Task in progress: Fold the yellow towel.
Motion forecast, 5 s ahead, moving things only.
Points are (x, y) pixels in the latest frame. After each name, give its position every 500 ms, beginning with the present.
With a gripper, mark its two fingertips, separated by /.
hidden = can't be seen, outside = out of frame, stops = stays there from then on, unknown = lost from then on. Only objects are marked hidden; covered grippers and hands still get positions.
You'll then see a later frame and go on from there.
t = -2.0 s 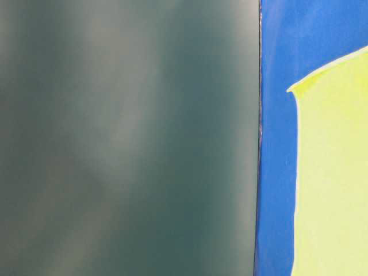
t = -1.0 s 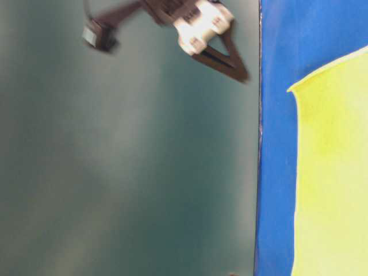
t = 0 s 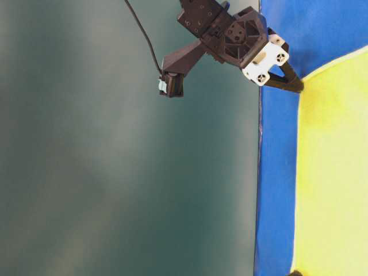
yellow towel: (335, 178) (334, 178) (318, 175) (340, 161) (357, 153) (358, 153) (358, 153) (358, 153) (352, 152) (335, 150) (318, 148)
right gripper: (302, 89)/(302, 87) (301, 89)/(301, 87) (257, 95)/(257, 93) (293, 76)/(294, 73) (364, 37)/(366, 33) (367, 44)/(367, 39) (332, 58)/(358, 41) (341, 68)/(353, 58) (337, 73)/(340, 68) (297, 71)/(300, 67) (257, 69)/(260, 65)

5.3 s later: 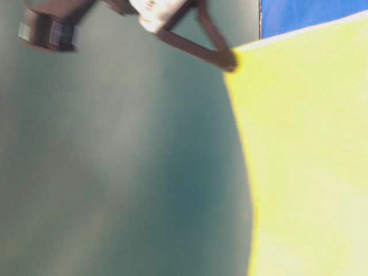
yellow towel: (308, 147) (288, 147) (270, 170) (281, 140) (297, 69) (292, 11) (318, 67) (326, 95) (327, 101) (329, 107) (329, 108)
right gripper: (232, 68)/(235, 64) (205, 63)/(207, 59) (186, 81)/(189, 78) (183, 123)/(185, 120) (186, 84)/(189, 81) outside (244, 104)/(246, 102) (247, 125)/(249, 122) (248, 137)/(249, 133) (233, 132)/(235, 128) (180, 81)/(182, 79)
left gripper: outside outside outside (224, 152)/(215, 147) (247, 65)/(238, 60) (255, 6)/(246, 6) (354, 94)/(346, 90) (367, 151)/(364, 146) (367, 183)/(363, 153) (352, 207)/(319, 179) (223, 231)/(209, 212)

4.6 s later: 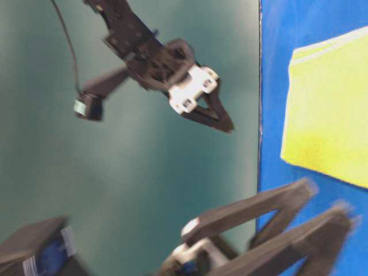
yellow towel: (329, 108) (329, 108) (329, 108) (329, 108) (329, 108) (328, 108) (328, 108) (317, 110) (316, 113) (325, 111) (335, 109)
right gripper: (230, 131)/(232, 127) (171, 72)/(173, 70) (176, 23)/(181, 19) (185, 34)/(189, 32) (267, 72)/(270, 68) (279, 72)/(281, 68) (289, 70)/(291, 67) (270, 72)/(271, 70) (270, 70)/(272, 67) (299, 51)/(303, 47) (325, 45)/(333, 37)
left gripper: (350, 210)/(311, 184) (200, 235)/(190, 217) (173, 258)/(167, 252) (175, 227)/(170, 224) (245, 163)/(241, 160) (263, 159)/(260, 156) (281, 156)/(278, 154) (267, 155)/(263, 153) (267, 169)/(263, 166) (303, 185)/(297, 180) (333, 193)/(330, 181)

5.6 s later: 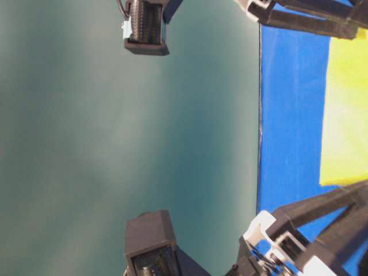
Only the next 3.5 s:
left gripper: (367, 201)/(367, 183) (264, 237)/(262, 227) (160, 273)/(155, 272) outside outside outside outside outside

